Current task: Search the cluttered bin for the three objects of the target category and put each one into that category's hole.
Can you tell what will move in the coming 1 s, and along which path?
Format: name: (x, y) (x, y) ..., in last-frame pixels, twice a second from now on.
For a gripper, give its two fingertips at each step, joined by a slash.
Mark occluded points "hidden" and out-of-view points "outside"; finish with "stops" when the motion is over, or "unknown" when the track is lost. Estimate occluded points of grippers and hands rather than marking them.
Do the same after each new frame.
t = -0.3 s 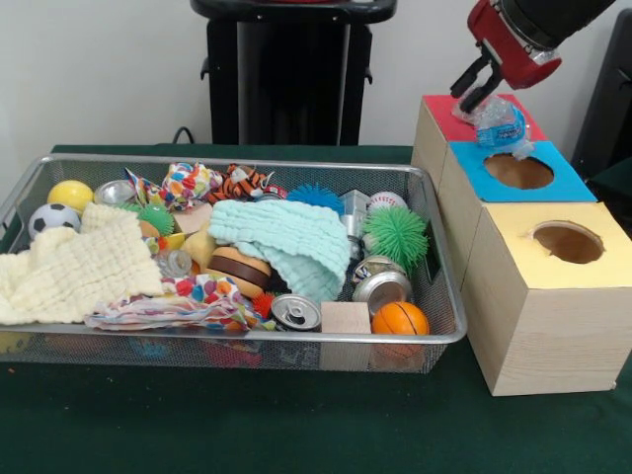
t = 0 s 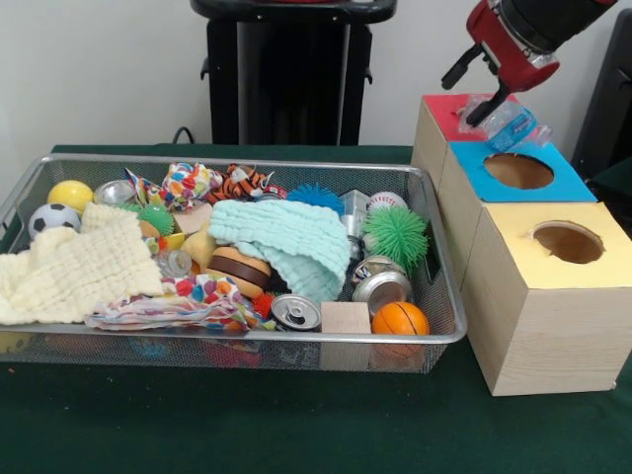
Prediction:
gripper: (459, 106)/(449, 93) (459, 119)/(440, 92) (462, 118)/(442, 91)

